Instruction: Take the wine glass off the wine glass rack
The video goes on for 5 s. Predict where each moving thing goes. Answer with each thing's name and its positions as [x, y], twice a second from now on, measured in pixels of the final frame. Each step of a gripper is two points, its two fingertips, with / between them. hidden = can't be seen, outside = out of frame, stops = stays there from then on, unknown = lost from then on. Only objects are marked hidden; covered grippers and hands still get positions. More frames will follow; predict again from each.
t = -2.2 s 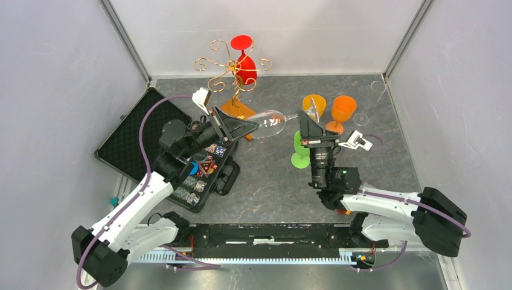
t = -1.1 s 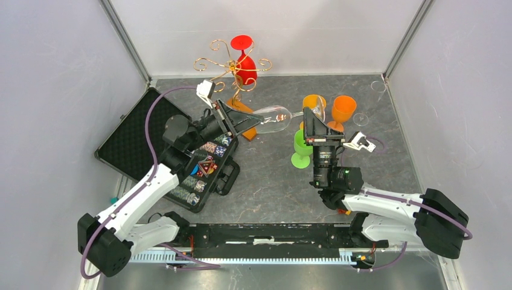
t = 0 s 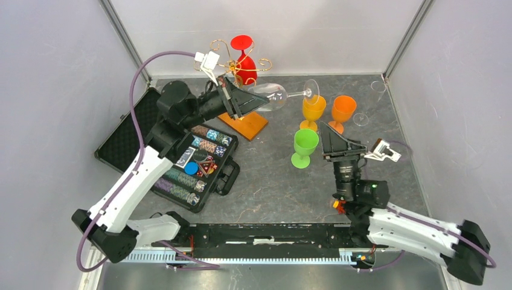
clear wine glass: [278, 95] [325, 113] hidden hidden hidden hidden [322, 165] [314, 168] stops
robot's left gripper: [269, 99]/[269, 99] [321, 114]/[321, 114] [336, 143]/[336, 143] [340, 164]/[340, 164] [335, 167]/[335, 167] [334, 170]/[334, 170] [324, 176]/[324, 176] [320, 169]/[324, 179] [325, 147]/[334, 161] [277, 124]/[294, 139] [258, 112]/[279, 129]
robot's right gripper: [320, 121]/[321, 120] [347, 124]/[363, 126] [394, 136]/[409, 142] [395, 144]/[410, 150] [392, 146]/[405, 152] [387, 147]/[401, 153] [383, 148]/[397, 153] [380, 149]/[394, 154] [364, 148]/[384, 153] [326, 148]/[352, 146] [324, 144]/[342, 140]

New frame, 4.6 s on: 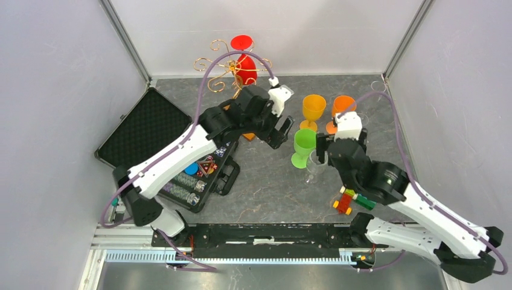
clear wine glass: [315, 166] [315, 166] [316, 165] [326, 157] [337, 148] stops
red wine glass: [245, 60] [245, 60] [245, 60] [245, 60] [245, 60] [245, 60] [245, 60] [245, 60] [243, 59] [241, 53] [247, 46]
robot's left gripper: [269, 123]/[287, 138] [258, 114]/[278, 130] [254, 115]/[274, 131] [249, 112]/[270, 129] [240, 92]/[264, 104] [219, 50]/[243, 51] [226, 49]/[235, 42] [230, 49]/[236, 42] [236, 41]/[236, 41] [238, 39]/[238, 39] [245, 30]/[245, 30]
robot's right gripper: [321, 144]/[347, 141] [322, 146]/[338, 143] [325, 154]/[325, 154] [341, 145]/[341, 145] [343, 138]/[353, 136] [347, 114]/[357, 113] [346, 109]/[352, 109] [343, 112]/[347, 111] stops

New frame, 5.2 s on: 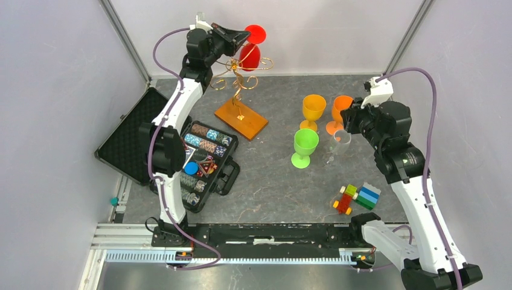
red wine glass: [252, 48] [249, 50] [242, 51] [237, 39] [245, 24] [254, 20] [268, 51] [284, 69] [293, 79] [307, 65] [378, 45]
robot's left gripper: [250, 33]/[250, 33] [248, 35]/[248, 35] [238, 34]/[238, 34] [231, 26]/[231, 26] [235, 10]/[235, 10] [237, 10]/[237, 10] [228, 39]/[228, 39] [246, 56]/[246, 56] [251, 59]/[251, 59] [265, 65]/[238, 58] [249, 79]/[250, 81]
robot's right gripper: [342, 111]/[347, 110] [339, 108]/[347, 107] [338, 109]/[348, 108] [337, 111]/[349, 109] [328, 113]/[352, 106] [323, 102]/[343, 94] [322, 94]/[330, 76] [322, 103]/[322, 79] [320, 97]/[320, 97] [324, 94]/[324, 94] [380, 72]/[380, 72]

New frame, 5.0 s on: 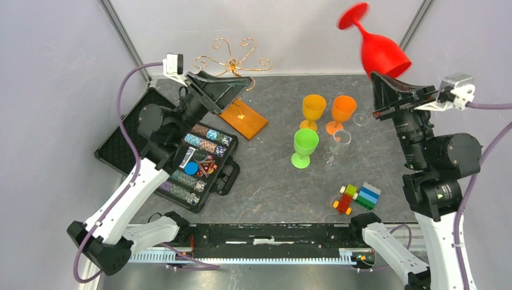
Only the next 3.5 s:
red wine glass: [378, 45] hidden [367, 144] stops
robot's left gripper: [251, 77]/[249, 79] [242, 128]/[257, 128] [226, 150]/[245, 148] [217, 156]/[238, 155] [215, 156]/[236, 158] [215, 155]/[236, 157] [209, 147]/[230, 149] [193, 147]/[215, 150]
robot's right gripper: [374, 69]/[374, 69] [384, 120]/[384, 120] [371, 144]/[371, 144] [362, 147]/[362, 147] [361, 145]/[364, 145] [364, 131]/[372, 131] [375, 129]/[402, 131] [396, 156]/[431, 163]

